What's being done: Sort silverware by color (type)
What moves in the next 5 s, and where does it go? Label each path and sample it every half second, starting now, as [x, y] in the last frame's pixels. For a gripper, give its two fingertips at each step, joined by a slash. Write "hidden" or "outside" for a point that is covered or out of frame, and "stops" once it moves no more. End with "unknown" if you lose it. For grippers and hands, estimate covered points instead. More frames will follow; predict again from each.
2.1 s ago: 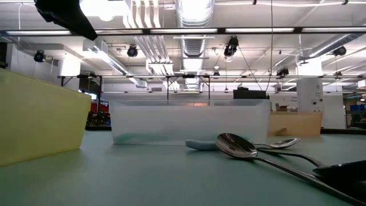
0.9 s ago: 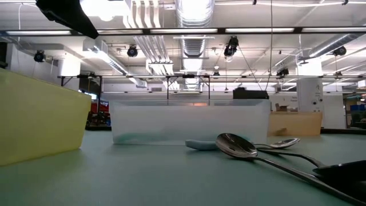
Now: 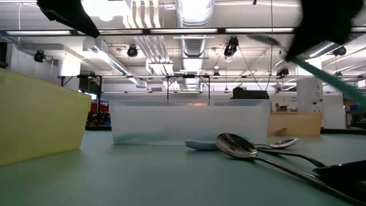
green-handled spoon: [317, 72] [223, 91] [222, 138] stops
all-metal spoon: hidden hidden hidden hidden hidden hidden hidden hidden [230, 37] [205, 24] [191, 25]
robot's left gripper: [97, 36]/[98, 35] [100, 33]/[101, 32] [106, 39]/[105, 36] [116, 48]/[115, 46] [130, 18]/[128, 15] [127, 19]/[125, 17] [126, 21]/[125, 19] [154, 2]/outside outside outside outside
robot's right gripper: [293, 66]/[293, 66] [205, 64]/[206, 64] [210, 52]/[216, 60] outside outside outside outside outside [240, 43]/[240, 43] [195, 6]/[195, 6] [183, 15]/[183, 15]

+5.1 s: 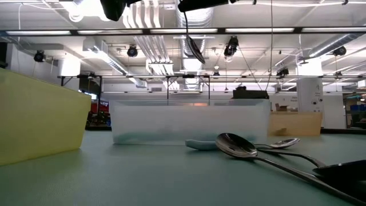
all-metal spoon: [188, 25] [189, 23] [183, 19] [75, 38] hidden hidden hidden hidden hidden hidden hidden
all-metal spoon: [319, 164] [319, 164] [319, 164] [319, 164] [320, 164] [322, 164] [324, 164] [328, 158] [277, 57] [194, 18] [180, 8]
all-metal spoon: [281, 167] [281, 167] [281, 167] [281, 167] [281, 167] [281, 167] [281, 167] [281, 167] [262, 171] stops
robot's right gripper: [179, 12]/[179, 12] [174, 11]/[174, 11] [182, 7]/[184, 8] outside/[216, 5] [249, 71]/[252, 77] [271, 94]/[277, 103] [301, 171]/[311, 170] [329, 183]/[329, 183] [253, 59]/[253, 59] [181, 7]/[181, 7] outside

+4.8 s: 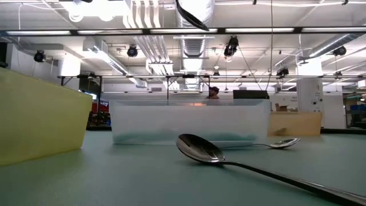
all-metal spoon: [180, 7] [179, 8] [178, 10] [177, 12] [146, 19] hidden hidden hidden hidden hidden hidden
all-metal spoon: [262, 171] [262, 171] [262, 171] [262, 171] [262, 171] [262, 171] [262, 171] [262, 171] [262, 171] [262, 171] [245, 144]
robot's left gripper: outside outside outside outside outside [18, 11]/[18, 11] outside outside outside outside outside
robot's right gripper: outside outside outside [171, 1]/[180, 2] [214, 19]/[222, 23] [232, 43]/[240, 48] [267, 84]/[277, 96] [275, 113]/[290, 130] [274, 175]/[289, 176] outside/[283, 191] [273, 189]/[274, 188]

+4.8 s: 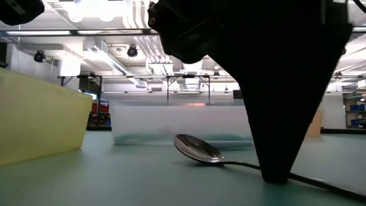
all-metal spoon: [261, 168] [220, 109] [174, 11] [163, 1] [167, 1] [173, 1] [151, 5] [110, 13] hidden hidden hidden
robot's right gripper: [269, 199]/[273, 189] [234, 116]/[234, 116] [176, 13]/[176, 13] outside outside outside outside [235, 43]/[237, 44] [250, 98]/[251, 95] [272, 115]/[269, 112] [257, 129]/[249, 125]

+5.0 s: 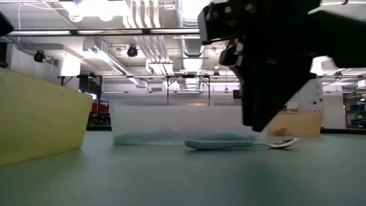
light-blue-handled spoon: [241, 144] [241, 144] [242, 145] [243, 146] [243, 146] [207, 88] [174, 51] [153, 34] [148, 26] [148, 30] [148, 33]
robot's left gripper: outside outside [2, 53]/outside [1, 53]/outside [2, 51]/outside [51, 8]/outside [101, 5]/outside [111, 9]/[117, 3] [120, 10]/[126, 3] [130, 16]/[132, 14] [131, 18]/[132, 17]
robot's right gripper: [257, 129]/[249, 125] [234, 142]/[230, 138] [236, 151]/[233, 149] [238, 156]/[234, 154] [239, 160]/[238, 159] [208, 88]/[207, 89] [169, 53]/[170, 53] [150, 35]/[151, 35] [142, 24]/[144, 23] [142, 23]/[143, 22] [150, 24]/[152, 23]

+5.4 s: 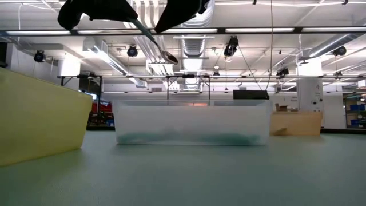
light-blue-handled spoon: [148, 35] [159, 29] [175, 32] [222, 64] [261, 92] hidden hidden hidden hidden hidden hidden
robot's left gripper: [133, 18]/[134, 17] [142, 5]/[143, 4] [141, 10]/[146, 3] [139, 11]/outside [138, 14]/[148, 5] [107, 23]/[113, 16] [81, 73]/[83, 70] [94, 46]/[87, 36] [95, 59]/[90, 49] [97, 68]/[97, 63] [94, 68]/[94, 61]
robot's right gripper: [158, 31]/[161, 30] [154, 40]/[157, 39] [163, 44]/[163, 44] [237, 81]/[237, 81] [265, 109]/[266, 108] [263, 89]/[265, 89] [270, 73]/[272, 75] [267, 85]/[268, 87] [272, 100]/[273, 102] stops

